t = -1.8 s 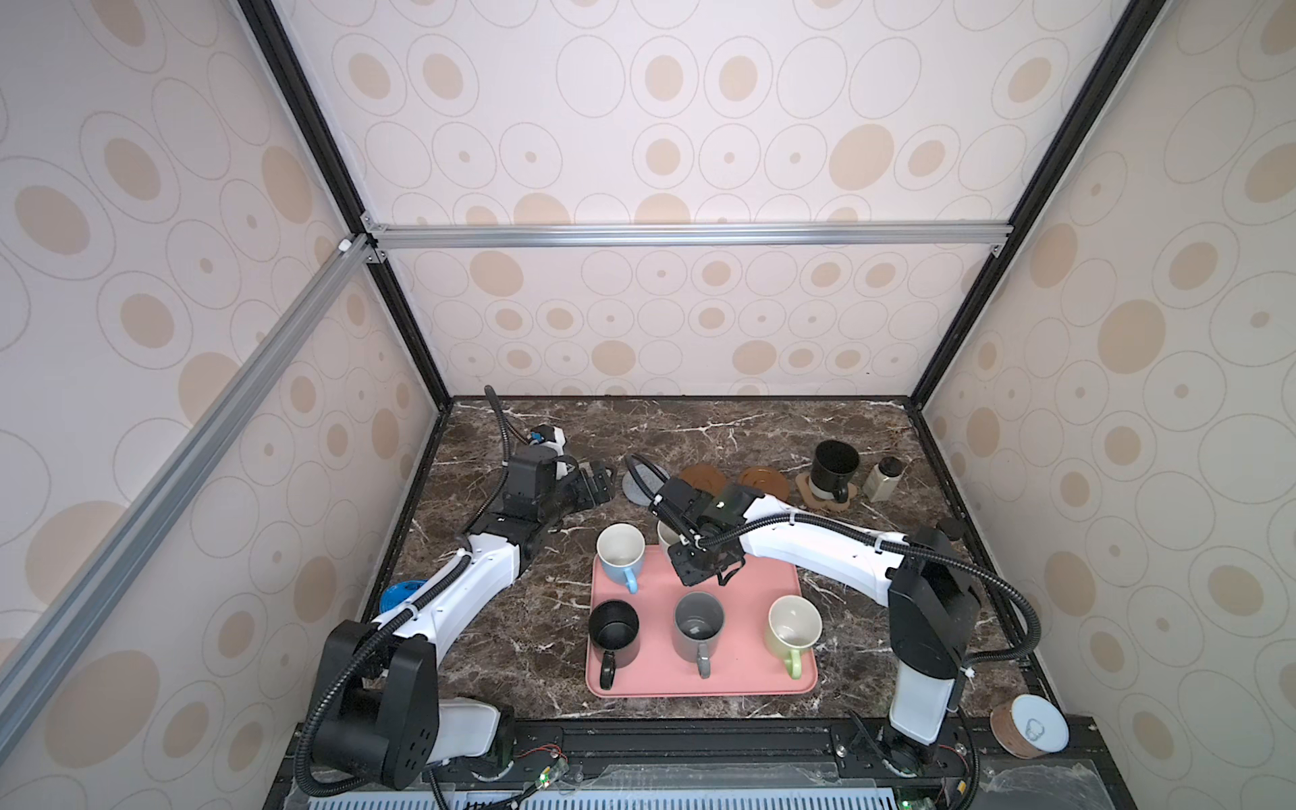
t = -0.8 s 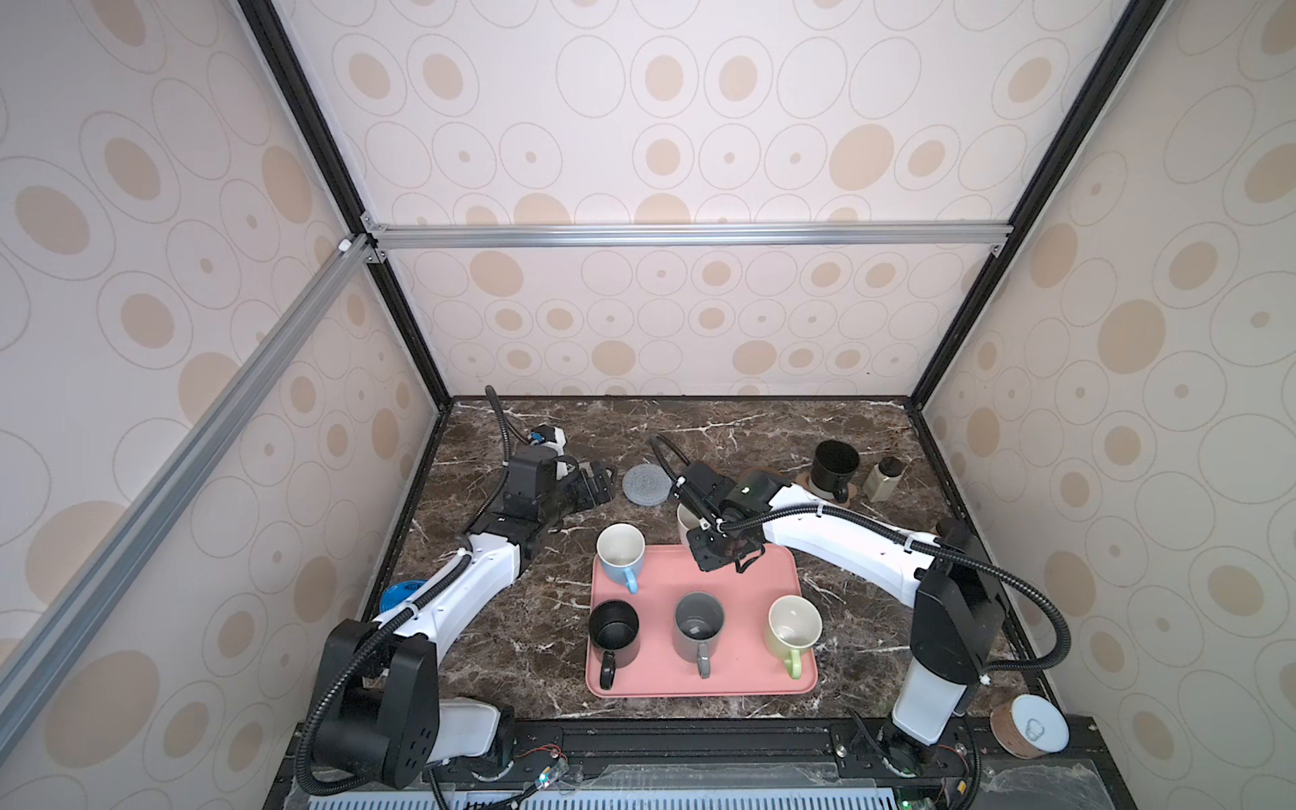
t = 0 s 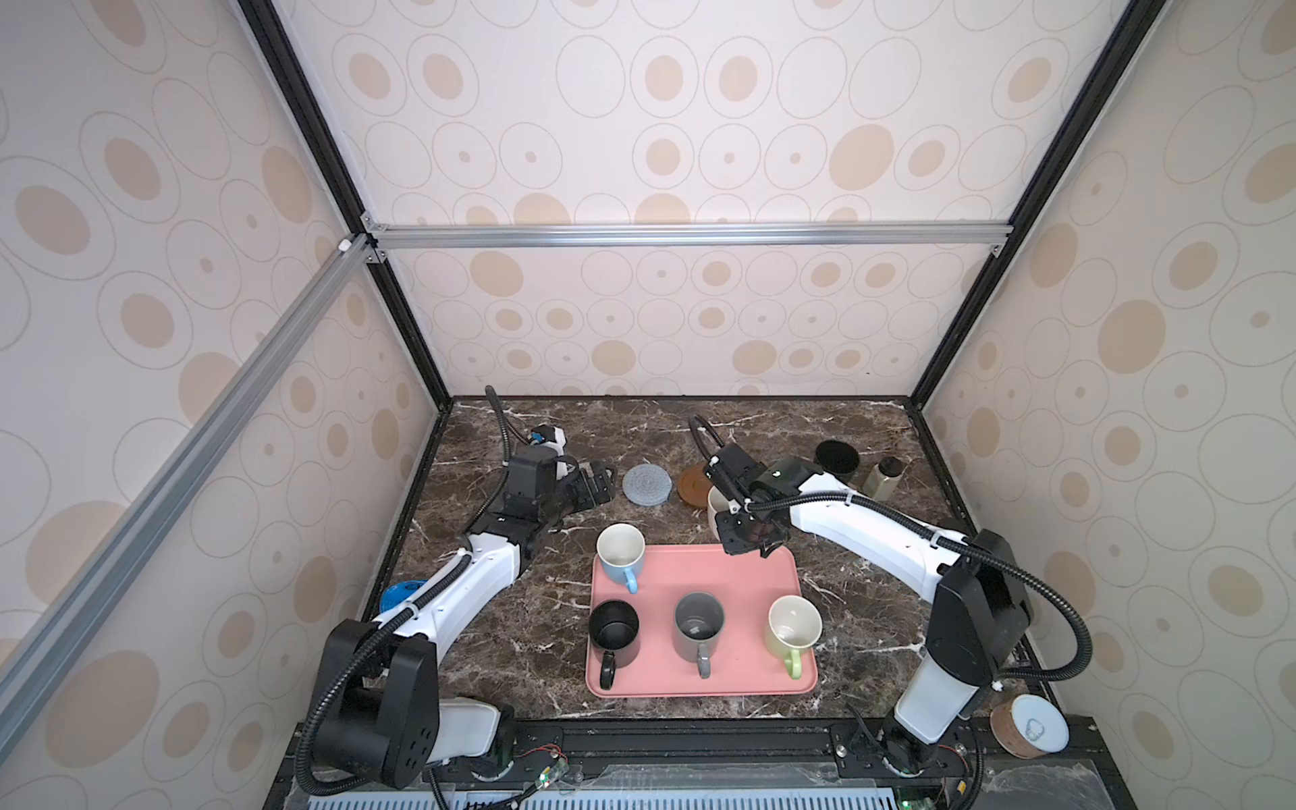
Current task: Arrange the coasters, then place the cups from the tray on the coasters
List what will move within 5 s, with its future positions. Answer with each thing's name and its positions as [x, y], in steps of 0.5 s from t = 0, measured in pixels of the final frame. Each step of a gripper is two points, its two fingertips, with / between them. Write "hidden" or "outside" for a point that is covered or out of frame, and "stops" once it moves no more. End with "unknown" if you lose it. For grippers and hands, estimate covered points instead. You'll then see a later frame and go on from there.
white and pink mug: [727, 512] [741, 506] [753, 496] [756, 491] [759, 486] [761, 482] [763, 480] stops
right gripper: [729, 545]/[741, 541] [741, 537]/[753, 533] [751, 526]/[763, 522] [753, 519]/[766, 516] [756, 512]/[768, 509] [757, 506]/[770, 504] [758, 503]/[771, 501] stops

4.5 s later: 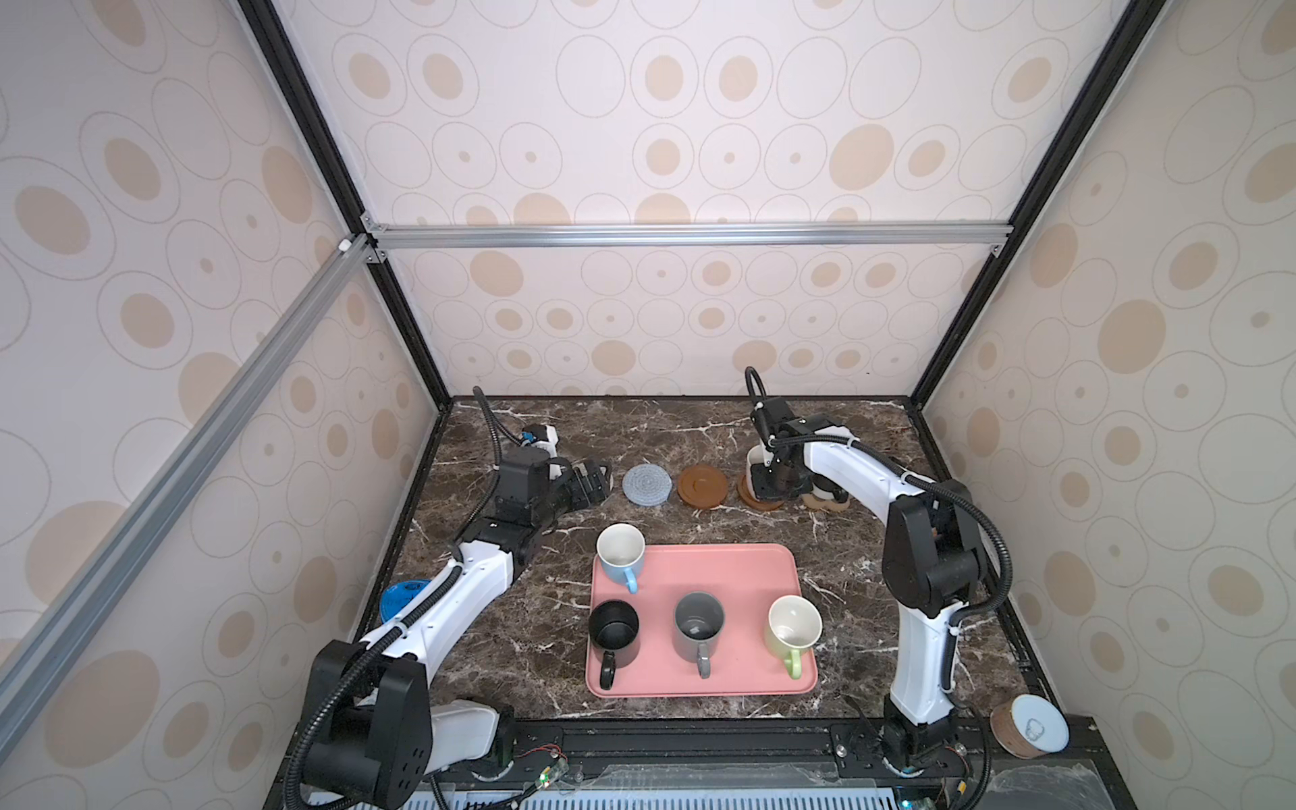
right gripper: [763, 494]/[776, 492] [763, 494]/[776, 492] [763, 494]/[778, 492] [762, 494]/[782, 492] [764, 488]/[790, 488] [772, 484]/[798, 486] [774, 484]/[800, 486] [770, 484]/[796, 486] [741, 490]/[767, 490] [697, 510]/[722, 507] [660, 533]/[684, 526]

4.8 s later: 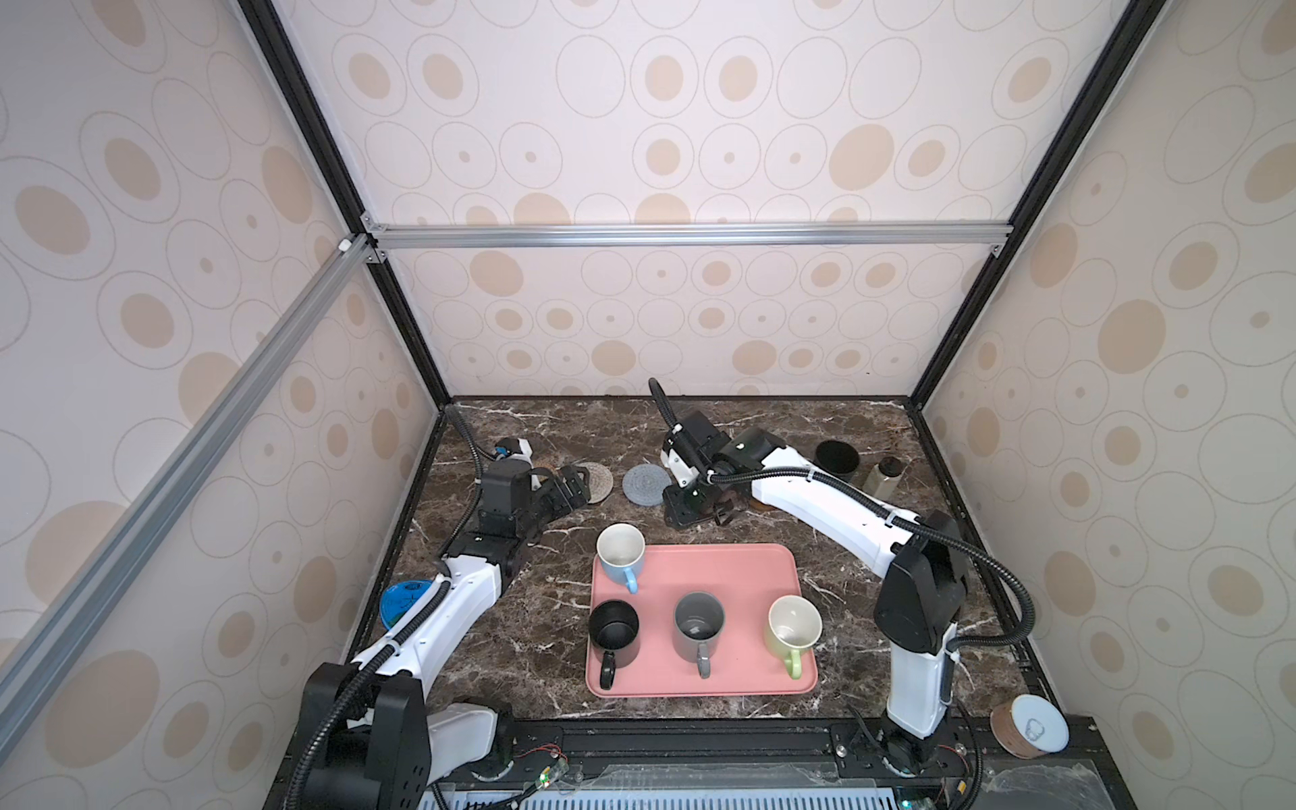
left gripper: [569, 468]/[589, 482] [566, 469]/[587, 482] [563, 470]/[585, 482] [561, 470]/[583, 484] [560, 470]/[583, 485] [560, 471]/[582, 485] [557, 473]/[579, 488] [545, 478]/[566, 495] stops
right gripper: [670, 522]/[695, 516] [644, 548]/[669, 541] [623, 570]/[647, 562] [620, 578]/[645, 568] [621, 580]/[643, 571] [624, 582]/[641, 573] stops

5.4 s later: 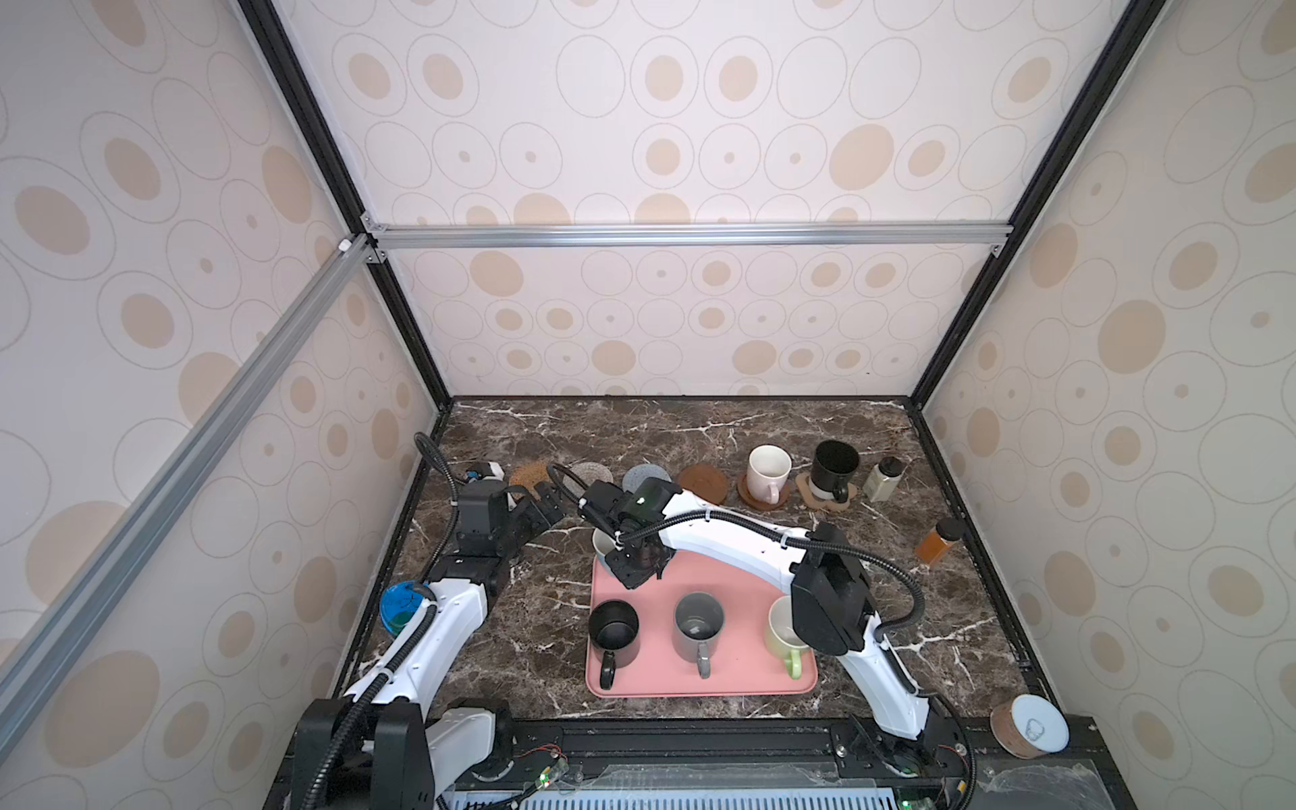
light blue mug: [618, 553] [620, 547] [630, 529] [648, 508] hidden hidden hidden hidden hidden hidden hidden
right gripper: [624, 583]/[634, 577] [628, 579]/[638, 573] [638, 564]/[648, 558] [658, 540]/[668, 534] [677, 518]/[687, 514] [690, 504]/[700, 501] [695, 496]/[705, 494] stops

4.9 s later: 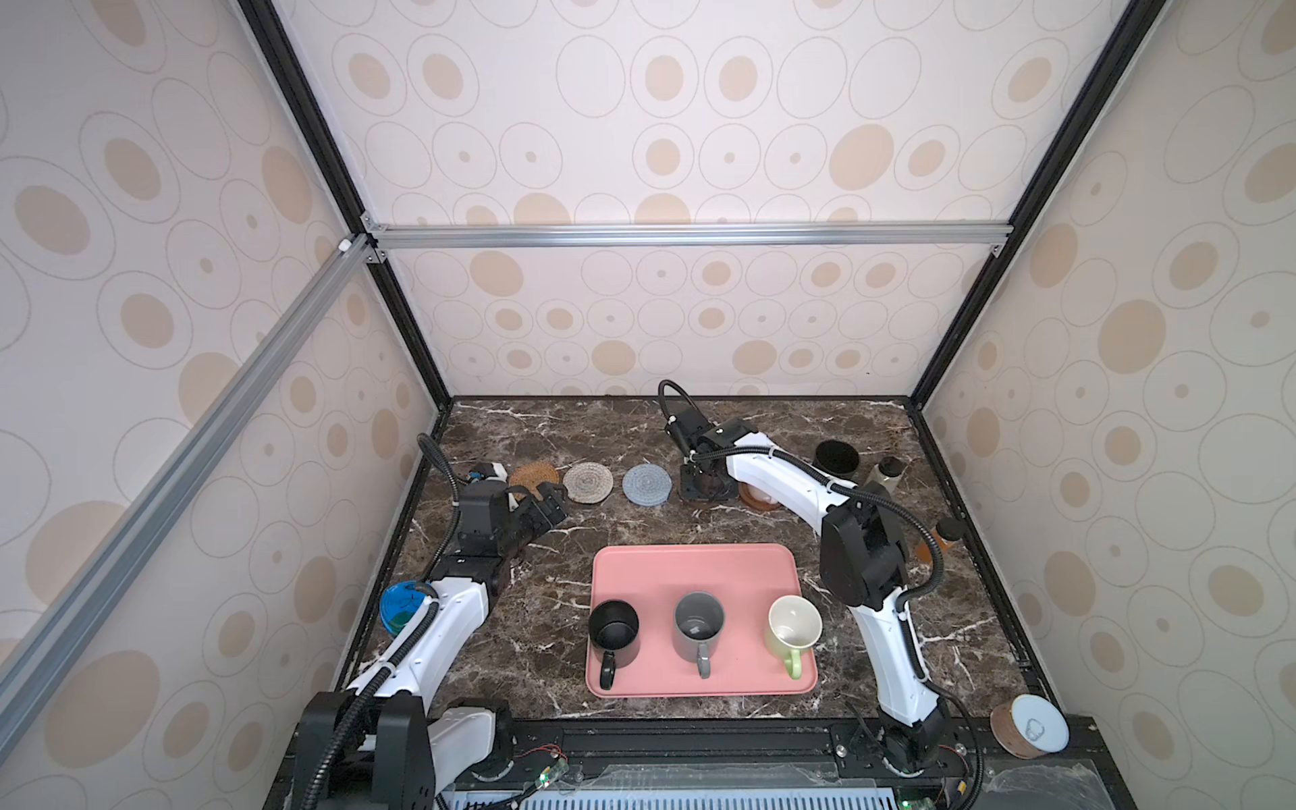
left gripper: [543, 484]/[565, 500] [543, 484]/[565, 500] [543, 484]/[565, 500] [543, 484]/[565, 500] [543, 484]/[565, 500] [555, 476]/[576, 495] [571, 467]/[589, 488] [587, 471]/[601, 494] [608, 525]/[612, 554] [629, 580]/[622, 614] [633, 623]/[619, 651]
right gripper: [697, 494]/[707, 492] [698, 494]/[708, 492] [699, 494]/[710, 492] [697, 496]/[712, 494] [693, 499]/[716, 497] [708, 498]/[732, 496] [726, 495]/[750, 494] [743, 492]/[767, 492] [751, 494]/[776, 494] [760, 496]/[784, 496] [765, 497]/[790, 497]

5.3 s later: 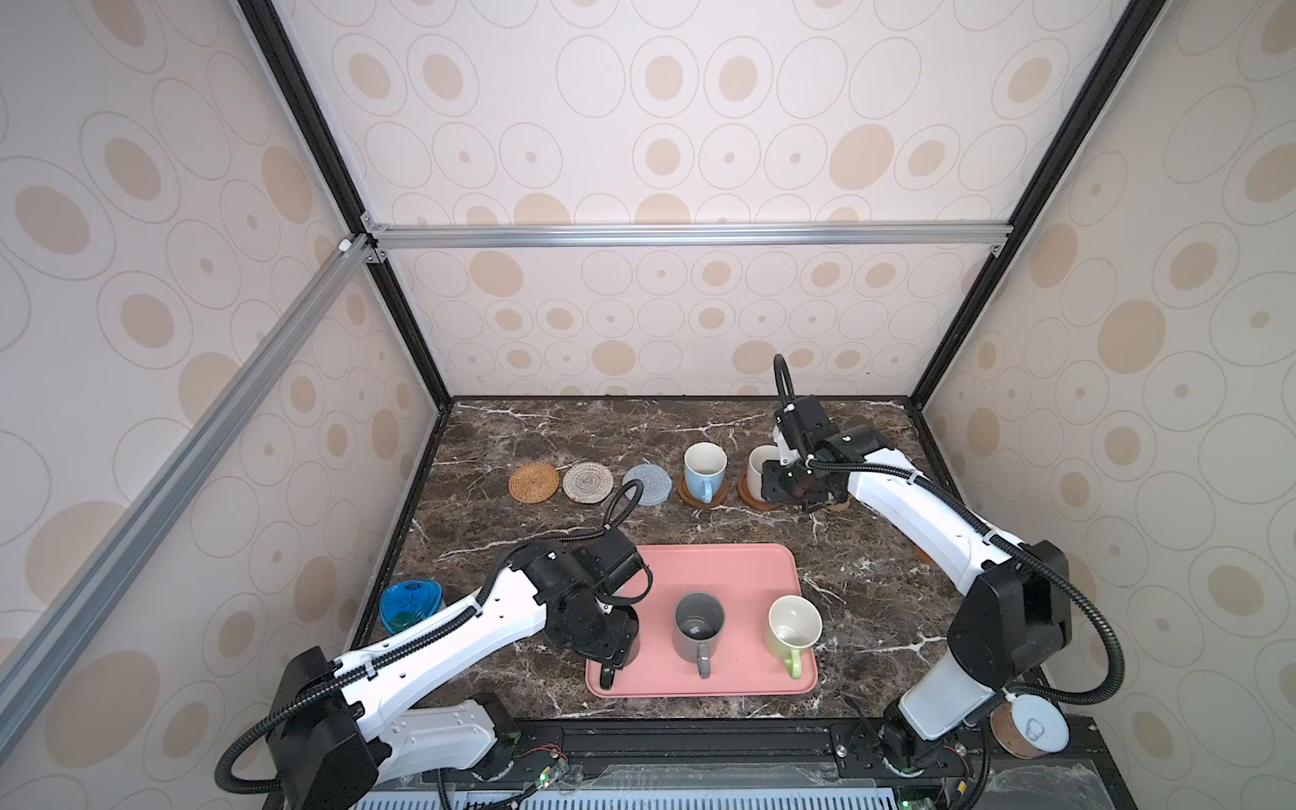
black mug: [614, 638] [619, 634] [621, 623] [622, 613] [621, 608] [619, 604] [618, 602] [617, 598] [616, 590] [619, 563] [618, 539]
left gripper: [628, 644]/[612, 664] [626, 649]/[608, 659] [628, 645]/[611, 653] [630, 640]/[614, 647] [630, 636]/[616, 639] [630, 633]/[616, 635] [630, 630]/[616, 632] [630, 626]/[616, 628] [631, 616]/[617, 618] [635, 587]/[621, 591] [634, 561]/[620, 565]

